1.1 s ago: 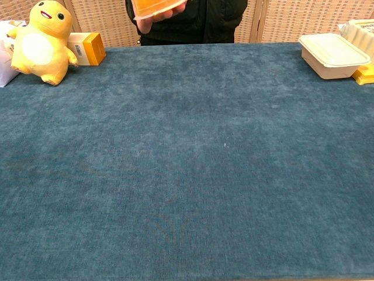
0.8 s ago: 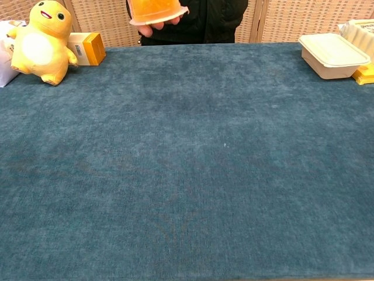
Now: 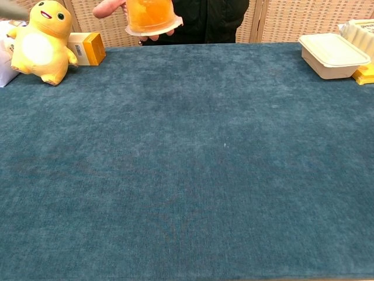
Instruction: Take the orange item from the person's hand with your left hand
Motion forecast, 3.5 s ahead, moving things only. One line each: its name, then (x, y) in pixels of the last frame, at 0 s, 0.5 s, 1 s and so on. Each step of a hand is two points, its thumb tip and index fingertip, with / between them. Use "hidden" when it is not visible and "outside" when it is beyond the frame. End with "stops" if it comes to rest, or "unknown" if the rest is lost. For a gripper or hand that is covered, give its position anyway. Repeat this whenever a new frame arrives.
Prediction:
orange jelly cup: (152, 16) (146, 9) (146, 2) hidden hidden hidden (29, 8) (63, 86)
robot hand: (27, 16)/(35, 0) (154, 22)/(157, 0) (164, 5)/(159, 0) outside outside outside (46, 16)/(51, 0) (77, 97)/(81, 79)
human hand: (95, 14)/(143, 40) (87, 7)/(135, 32) (87, 1)/(138, 22) (98, 1)/(138, 16) (121, 1)/(138, 5) (129, 1)/(146, 6) (124, 4)/(144, 11) (125, 7)/(144, 13)

